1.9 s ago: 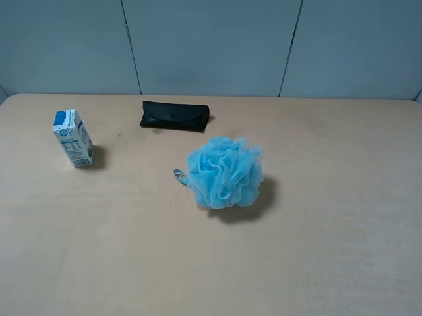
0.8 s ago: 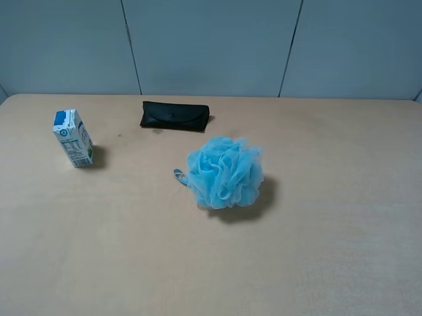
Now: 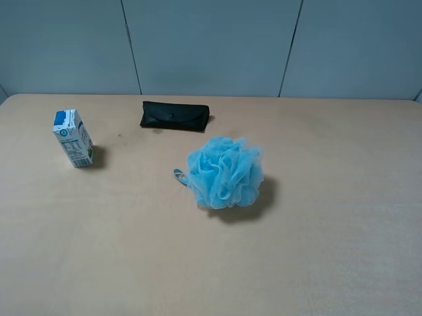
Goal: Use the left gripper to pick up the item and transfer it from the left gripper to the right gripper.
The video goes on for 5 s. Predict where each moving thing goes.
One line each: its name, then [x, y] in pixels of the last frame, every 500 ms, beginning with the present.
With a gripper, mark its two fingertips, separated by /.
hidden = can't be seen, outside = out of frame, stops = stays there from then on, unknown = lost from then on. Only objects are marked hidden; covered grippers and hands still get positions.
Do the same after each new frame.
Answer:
blue and white milk carton: [73, 138] [73, 138] [73, 138] [73, 138] [73, 138] [73, 138] [73, 138] [70, 134] [59, 118] [50, 102] [63, 92]
left gripper: outside outside [16, 117]/[0, 135] [51, 111]/[0, 123] [73, 115]/[10, 127] [86, 125]/[33, 135] [89, 131]/[48, 139] [87, 131]/[55, 136] [73, 115]/[39, 115] [62, 99]/[25, 95] [74, 89]/[37, 82]

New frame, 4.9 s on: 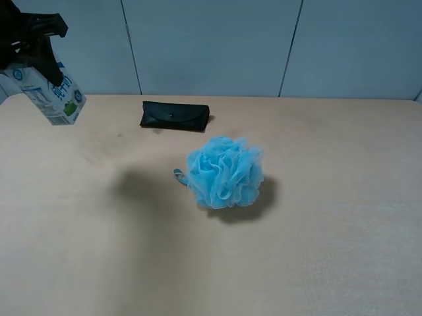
blue and white milk carton: [47, 89] [115, 103] [176, 130] [190, 126] [206, 119] [221, 109] [232, 100] [242, 89] stops
left gripper: [59, 85]/[18, 80] [123, 101]/[97, 89] [181, 134]/[165, 112] [191, 132]/[180, 106] [203, 127]/[199, 98] [215, 120]/[215, 89] [225, 113]/[226, 79] [235, 103]/[235, 68] stops
right gripper: outside outside outside outside [376, 159]/[391, 107] [286, 154]/[320, 98] [246, 140]/[277, 83] [227, 136]/[261, 77] [216, 144]/[254, 83] [219, 141]/[252, 87] [225, 133]/[248, 96]

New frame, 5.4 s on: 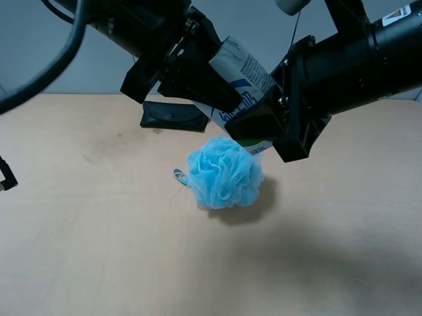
blue and white milk carton: [242, 95] [241, 101] [241, 101] [240, 104] [239, 106] [239, 106] [239, 106] [239, 107] [239, 107] [238, 104] [244, 98]
left gripper: [238, 106]/[236, 70] [249, 103]/[247, 53] [250, 102]/[247, 52] [240, 82]/[236, 34] outside outside outside outside outside outside outside
right gripper: [228, 132]/[247, 103] [230, 136]/[247, 107] [230, 136]/[247, 107] [230, 138]/[247, 109] [230, 140]/[247, 111] [230, 141]/[247, 112] [230, 141]/[247, 112] [230, 142]/[247, 113] [230, 142]/[247, 113] [230, 139]/[246, 110] [233, 131]/[251, 103]

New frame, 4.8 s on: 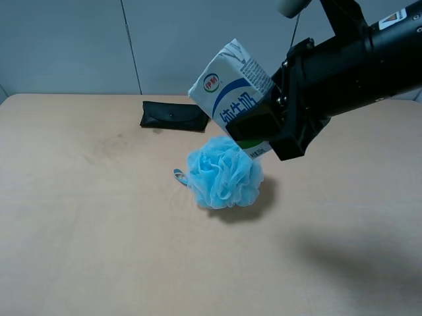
blue and white milk carton: [238, 98] [252, 98] [289, 111] [331, 128] [318, 146] [314, 155] [311, 158] stops
right gripper: [229, 133]/[246, 104] [240, 127]/[259, 101] [272, 127]/[294, 108] [307, 128]/[331, 118] [293, 147]/[318, 137] [290, 156]/[315, 146] [290, 160]/[322, 148] [299, 152]/[339, 140] [334, 135]/[385, 125] [372, 167]/[421, 151] outside

